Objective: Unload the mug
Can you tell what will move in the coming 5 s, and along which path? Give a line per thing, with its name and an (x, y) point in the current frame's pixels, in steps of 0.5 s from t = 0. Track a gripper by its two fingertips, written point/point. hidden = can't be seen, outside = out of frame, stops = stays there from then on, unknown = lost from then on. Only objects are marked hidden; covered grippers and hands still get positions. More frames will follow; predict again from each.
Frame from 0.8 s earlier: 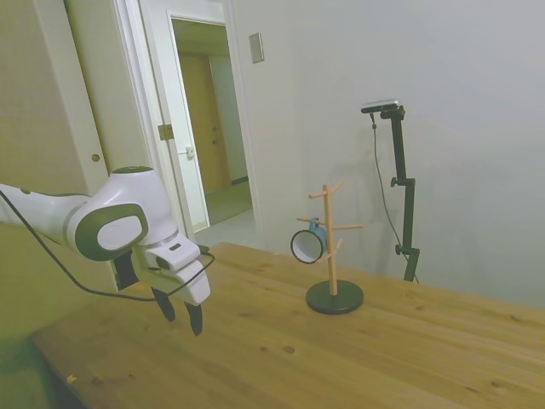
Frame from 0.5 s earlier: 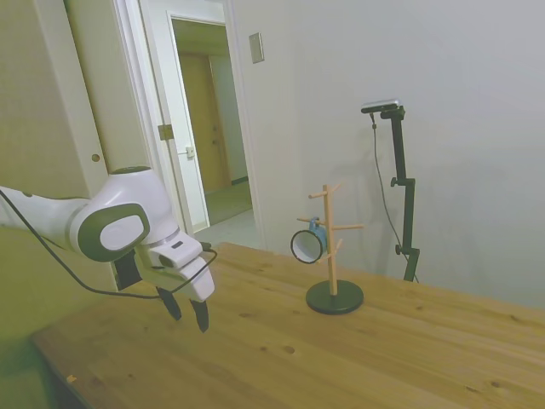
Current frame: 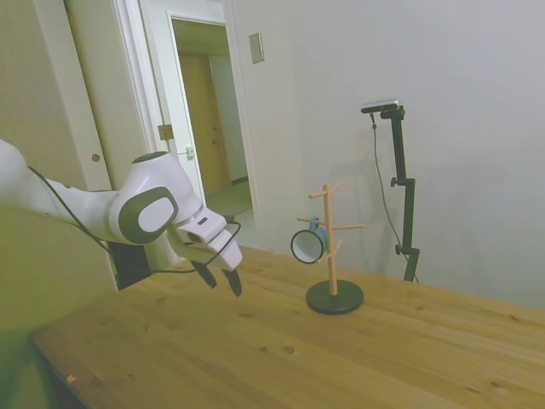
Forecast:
blue mug: (311, 242) (311, 242) (311, 242) (311, 242) (311, 242) (311, 242) (311, 241) (311, 241) (309, 239) (302, 238) (277, 242)
gripper: (241, 288)/(218, 281) (276, 263)/(254, 258) (294, 249)/(273, 244) (308, 247)/(288, 241) (308, 243)/(289, 237) (311, 246)/(293, 239) (309, 244)/(296, 239) (303, 241)/(298, 239) (299, 238)/(299, 238) (296, 234)/(296, 234) (282, 223)/(282, 223)

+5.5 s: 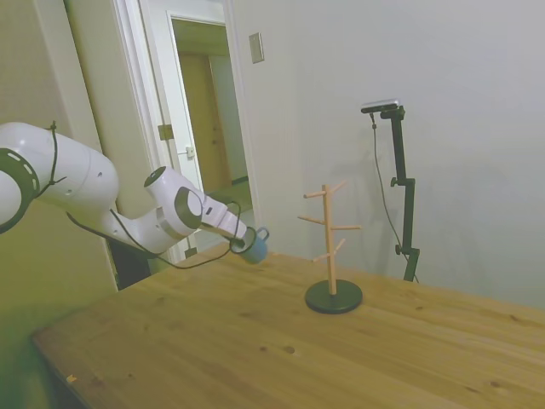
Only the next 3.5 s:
blue mug: (251, 245) (255, 275) (258, 304) (260, 317) stops
gripper: (237, 247)/(236, 247) (225, 278)/(225, 278) (244, 309)/(244, 309) (248, 314)/(248, 314) (248, 317)/(248, 317) (248, 318)/(248, 318) (252, 314)/(243, 311) (244, 278)/(224, 275)

